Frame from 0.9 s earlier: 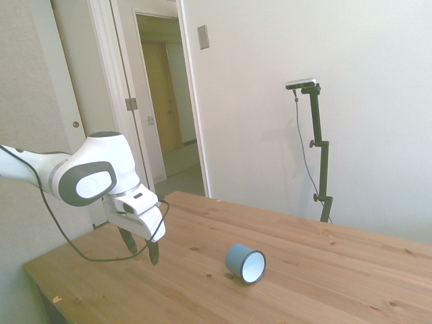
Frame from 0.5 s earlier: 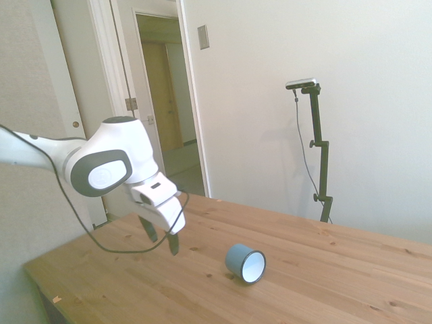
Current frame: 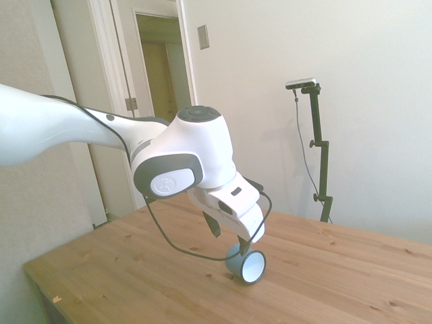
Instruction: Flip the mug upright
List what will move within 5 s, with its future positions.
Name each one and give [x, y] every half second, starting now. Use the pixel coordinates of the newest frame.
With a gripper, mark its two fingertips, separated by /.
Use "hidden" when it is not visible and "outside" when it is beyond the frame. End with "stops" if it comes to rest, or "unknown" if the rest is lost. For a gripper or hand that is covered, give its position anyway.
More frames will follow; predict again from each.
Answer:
blue enamel mug: [246, 264] [246, 264] [246, 264] [246, 264] [246, 264] [246, 264] [253, 262] [255, 258] [256, 252] [259, 246] [270, 250]
gripper: [228, 243]/[205, 228] [264, 260]/[240, 239] [269, 265]/[247, 242] [256, 264]/[236, 241] [253, 266]/[233, 243] [249, 262]/[234, 243] [247, 261]/[239, 251] [243, 254]/[243, 254] [246, 241]/[246, 241] [252, 234]/[252, 234] [261, 225]/[261, 225]

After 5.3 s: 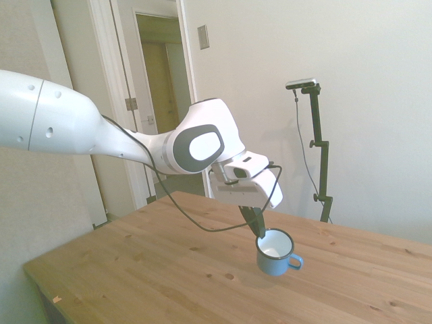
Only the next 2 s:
blue enamel mug: [276, 252] [290, 276] [289, 277] [290, 279] [292, 281]
gripper: [261, 232]/[261, 232] [272, 254]/[272, 254] [275, 259]/[275, 259] [274, 258]/[273, 257] [259, 235]/[246, 230]

